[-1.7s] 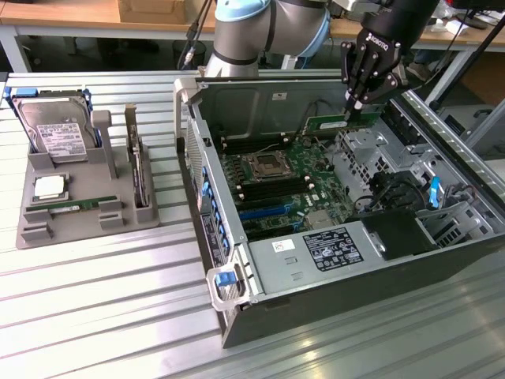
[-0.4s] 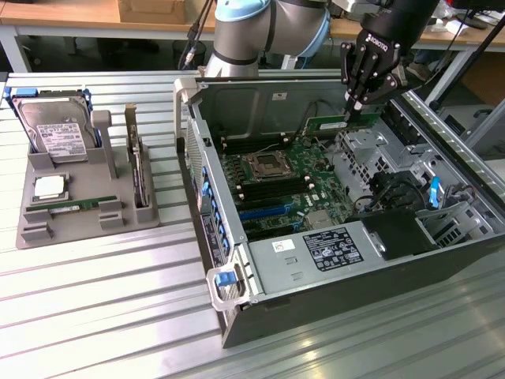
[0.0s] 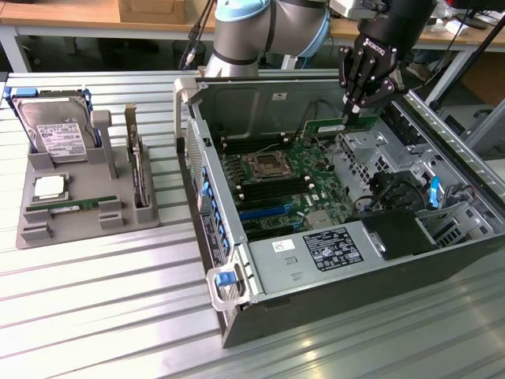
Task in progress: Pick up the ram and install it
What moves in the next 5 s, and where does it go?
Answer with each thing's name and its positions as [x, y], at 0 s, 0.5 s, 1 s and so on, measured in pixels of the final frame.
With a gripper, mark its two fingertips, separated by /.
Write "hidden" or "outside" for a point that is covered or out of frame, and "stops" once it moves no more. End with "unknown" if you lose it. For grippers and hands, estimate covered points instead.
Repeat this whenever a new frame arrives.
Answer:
green RAM stick: [339, 126] [337, 129] [336, 132] [335, 133] [334, 135] [334, 136] [333, 137] [332, 139] [332, 140] stops
gripper: [345, 121]/[346, 122] [344, 124]/[345, 125] [343, 126]/[344, 127] [342, 128]/[343, 129] [341, 129]/[342, 130] [340, 130]/[341, 132] [340, 132]/[341, 133] [339, 133]/[340, 134] stops

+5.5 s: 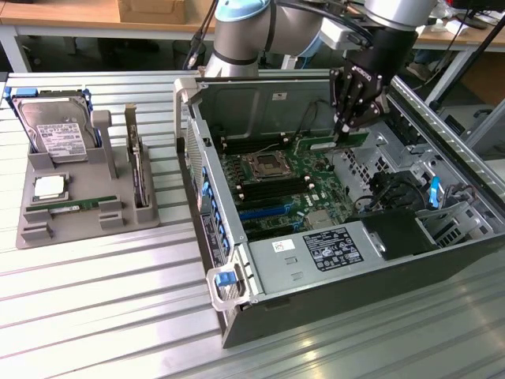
green RAM stick: [330, 144] [329, 146] [328, 147] [327, 149] [326, 151] [326, 152] [325, 153] [325, 154] stops
gripper: [337, 138]/[338, 139] [336, 140]/[337, 141] [335, 142]/[335, 143] [333, 144]/[334, 145] [333, 145]/[334, 146] [332, 146]/[333, 148] [332, 148]/[332, 149] [331, 149]/[332, 150] stops

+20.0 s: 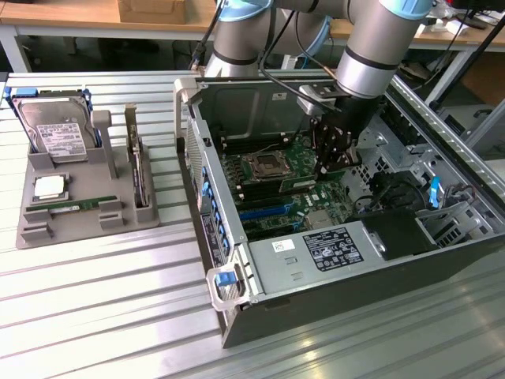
green RAM stick: [311, 182] [310, 183] [308, 184] [305, 185] [304, 185] [300, 185] [293, 185] [286, 184] [279, 184] stops
gripper: [317, 176]/[318, 177] [317, 177]/[317, 178] [313, 179]/[314, 180] [312, 179]/[312, 181] [311, 180]/[312, 181] [309, 181]/[310, 182] [301, 182]/[302, 183] [294, 180]/[295, 182] [287, 179]/[287, 180] stops

